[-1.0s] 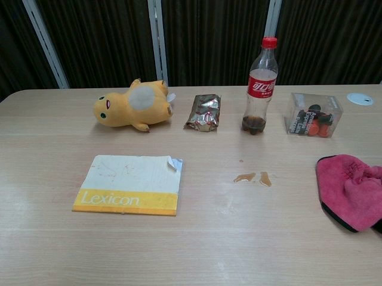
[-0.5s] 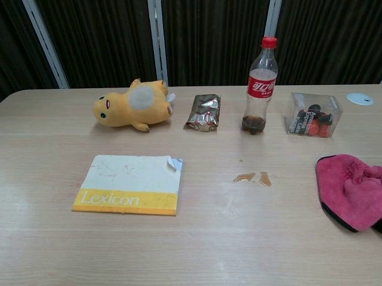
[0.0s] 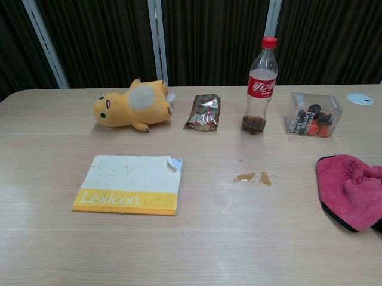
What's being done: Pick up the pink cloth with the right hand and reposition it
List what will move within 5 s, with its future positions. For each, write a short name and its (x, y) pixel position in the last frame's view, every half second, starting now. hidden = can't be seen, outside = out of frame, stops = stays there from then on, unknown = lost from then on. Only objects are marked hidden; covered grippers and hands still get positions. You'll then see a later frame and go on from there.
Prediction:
pink cloth with black trim: (356, 192) (356, 192) (356, 192) (356, 192) (357, 190) (356, 187) (356, 183) (348, 183) (324, 184) (283, 187) (255, 187)
robot's right hand: outside outside outside outside outside (375, 166) (376, 176) (367, 169) (326, 165) (275, 173) (248, 169)

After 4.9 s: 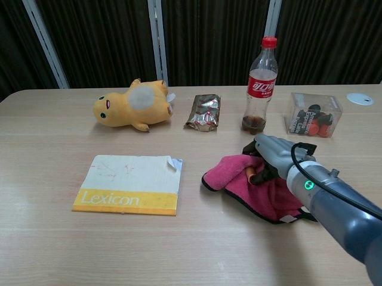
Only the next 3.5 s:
pink cloth with black trim: (257, 187) (247, 187) (289, 173) (341, 165) (357, 161) (369, 146) (353, 186) (346, 191)
robot's right hand: (251, 170) (243, 172) (283, 157) (349, 144) (357, 150) outside outside outside

